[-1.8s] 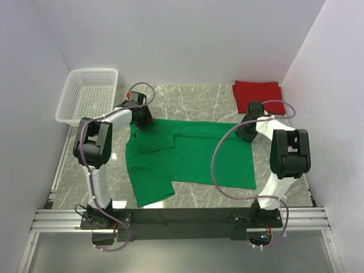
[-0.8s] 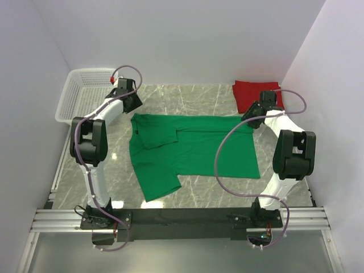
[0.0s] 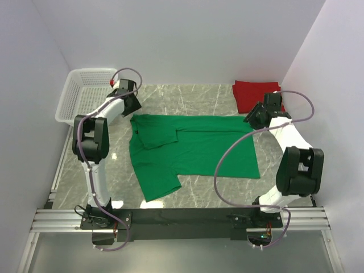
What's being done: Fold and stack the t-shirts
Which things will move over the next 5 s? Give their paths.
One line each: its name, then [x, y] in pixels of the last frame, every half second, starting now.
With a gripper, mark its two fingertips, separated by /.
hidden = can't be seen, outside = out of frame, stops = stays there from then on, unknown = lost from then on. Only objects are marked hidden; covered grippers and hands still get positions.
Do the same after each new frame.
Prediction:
green t-shirt: [186, 150] [186, 150] [186, 150] [186, 150] [186, 150] [186, 150] [186, 150] [186, 150] [186, 149] [186, 143] [186, 140]
robot's left gripper: [128, 114]/[137, 109] [133, 131]/[148, 124] [126, 165]/[137, 160] [128, 166]/[136, 162] [133, 164]/[133, 164] [134, 164]/[134, 164] [134, 164]/[134, 164] [132, 163]/[132, 163] [130, 160]/[130, 160] [131, 146]/[131, 146] [132, 141]/[132, 141]
robot's right gripper: [244, 121]/[251, 126] [249, 139]/[258, 145] [251, 159]/[259, 165] [252, 165]/[259, 170] [253, 172]/[259, 177] [253, 173]/[258, 178] [254, 174]/[254, 174] [256, 172]/[256, 172] [258, 166]/[258, 166] [258, 151]/[258, 151] [255, 143]/[255, 143]

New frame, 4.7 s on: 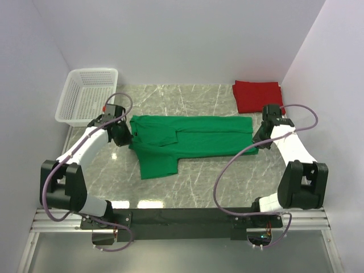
green t-shirt: [185, 141] [186, 139] [187, 138] [187, 138] [187, 138] [187, 138] [187, 138] [187, 138] [187, 138] [191, 135] [192, 134]
robot's left gripper: [132, 142]/[132, 142] [133, 140]/[133, 140] [134, 136]/[134, 136] [128, 135]/[139, 130] [129, 151]/[144, 145] [139, 168]/[150, 164] [145, 167]/[153, 165] [150, 167]/[150, 167] [149, 168]/[149, 168] [155, 136]/[155, 136] [160, 121]/[160, 121]
robot's right gripper: [257, 147]/[257, 147] [255, 142]/[255, 142] [254, 145]/[254, 145] [250, 139]/[256, 143] [218, 134]/[225, 138] [180, 159]/[185, 161] [170, 164]/[176, 165] [174, 162]/[180, 164] [174, 163]/[175, 163] [176, 142]/[176, 142] [181, 130]/[181, 130]

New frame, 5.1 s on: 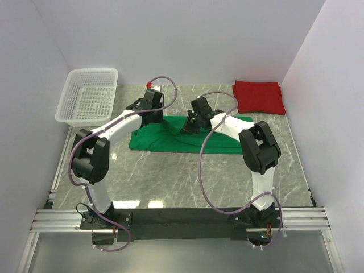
robot's left gripper: [160, 119]/[160, 119] [159, 120]/[159, 120] [158, 128]/[158, 128] [144, 124]/[152, 121] [135, 138]/[137, 137] [131, 144]/[132, 143] [129, 146]/[131, 145] [118, 139]/[133, 132] [113, 149]/[129, 143] stops
robot's right gripper: [181, 132]/[181, 132] [183, 130]/[183, 130] [182, 131]/[182, 131] [188, 123]/[195, 125] [228, 143]/[233, 146] [246, 149]/[249, 153] [254, 149]/[257, 153] [222, 135]/[229, 142] [194, 139]/[201, 146] [189, 135]/[196, 143] [189, 120]/[196, 127]

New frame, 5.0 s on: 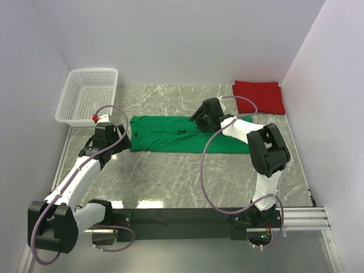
green t-shirt: [192, 134] [192, 134] [192, 134] [192, 134] [192, 136] [193, 139] [193, 141] [193, 141] [192, 142] [186, 149] [179, 153]
robot's left gripper: [113, 148]/[129, 142] [116, 150]/[131, 143] [124, 156]/[136, 148] [129, 152]/[136, 147] [132, 148]/[132, 148] [128, 154]/[128, 154] [118, 150]/[131, 143] [140, 141]/[152, 137] [147, 143]/[156, 140] [150, 120]/[160, 118] [159, 108]/[170, 108]
robot's right gripper: [190, 120]/[197, 126] [226, 123]/[234, 129] [252, 150]/[257, 158] [251, 146]/[255, 153] [256, 151]/[256, 151] [258, 158]/[258, 158] [255, 152]/[260, 158] [226, 148]/[233, 150] [216, 155]/[224, 155] [191, 178]/[198, 175] [160, 186]/[166, 183]

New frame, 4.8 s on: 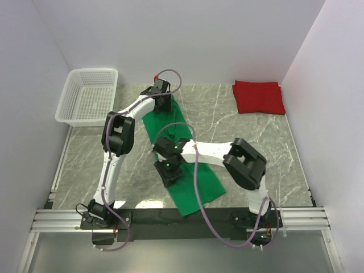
green t-shirt: [180, 156] [177, 149] [175, 148] [175, 147] [174, 146] [170, 138] stops
robot's left gripper: [157, 111]/[168, 111] [156, 102]/[169, 100] [148, 93]/[164, 89] [157, 121]/[166, 118] [158, 123]/[167, 122] [154, 115]/[168, 113] [152, 126]/[168, 122] [142, 171]/[156, 165] [143, 172]/[157, 166] [144, 172]/[158, 167] [145, 174]/[159, 169]
robot's right gripper: [165, 187]/[172, 184] [167, 177]/[175, 173] [196, 164]/[204, 163] [203, 171]/[211, 170] [204, 174]/[212, 173] [203, 174]/[210, 173] [207, 166]/[210, 167] [197, 170]/[199, 170] [184, 178]/[188, 177] [189, 178]/[189, 178] [185, 177]/[185, 177]

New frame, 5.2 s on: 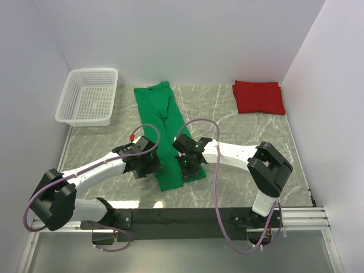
green t-shirt: [169, 138] [169, 138] [169, 138] [169, 138] [169, 140] [172, 154] [169, 142] [168, 138] [168, 135] stops
robot's left gripper: [146, 175]/[160, 170] [151, 182]/[165, 178] [153, 187]/[164, 184] [154, 188]/[164, 186] [162, 188]/[162, 188] [161, 207]/[161, 207] [158, 170]/[158, 170] [150, 154]/[150, 154] [150, 147]/[150, 147] [148, 148]/[148, 148] [149, 145]/[149, 145]
robot's right gripper: [184, 180]/[185, 179] [190, 171]/[195, 170] [203, 172]/[208, 172] [202, 173]/[207, 173] [203, 174]/[203, 174] [212, 193]/[212, 193] [197, 158]/[197, 158] [193, 142]/[193, 142] [191, 136]/[191, 136] stops

